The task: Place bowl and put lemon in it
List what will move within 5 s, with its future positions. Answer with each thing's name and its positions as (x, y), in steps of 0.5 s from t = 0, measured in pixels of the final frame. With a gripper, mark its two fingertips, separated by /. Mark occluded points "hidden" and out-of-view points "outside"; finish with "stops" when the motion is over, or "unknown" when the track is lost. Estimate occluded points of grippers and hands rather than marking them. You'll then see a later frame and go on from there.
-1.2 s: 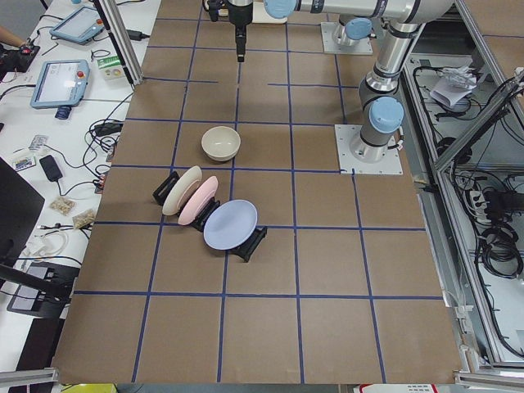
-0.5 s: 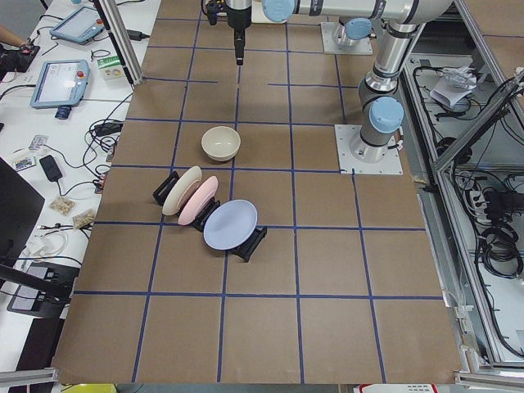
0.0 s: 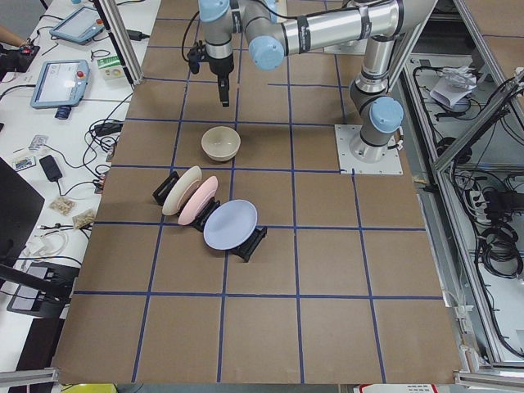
cream bowl: (221, 143) (221, 143) (221, 141) (221, 124) (220, 106) (224, 86) (230, 71) stops
yellow lemon: hidden hidden (225, 3) (225, 3) (225, 3) (225, 3) (225, 2) hidden hidden hidden (234, 39)
right gripper: (225, 107)/(225, 102) (219, 139)/(219, 132) (213, 165)/(214, 157) (215, 144)/(215, 137) (217, 122)/(217, 117) (222, 99)/(222, 96) (231, 84)/(231, 80) (233, 86)/(233, 81) (235, 81)/(235, 76) (237, 73)/(237, 68) (239, 64)/(239, 60)
left gripper: outside outside outside outside outside (224, 5)/(227, 1) (224, 4)/(227, 0) outside outside outside (232, 43)/(236, 38)

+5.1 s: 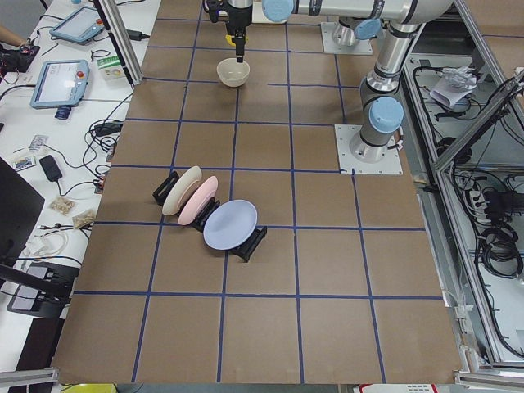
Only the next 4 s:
yellow lemon: (234, 39) (234, 55) (233, 66) (233, 69) stops
left gripper: (232, 43)/(236, 38) (230, 59)/(235, 53) (229, 70)/(235, 63) (230, 73)/(235, 66) (230, 76)/(235, 69) (229, 76)/(235, 67) outside outside outside

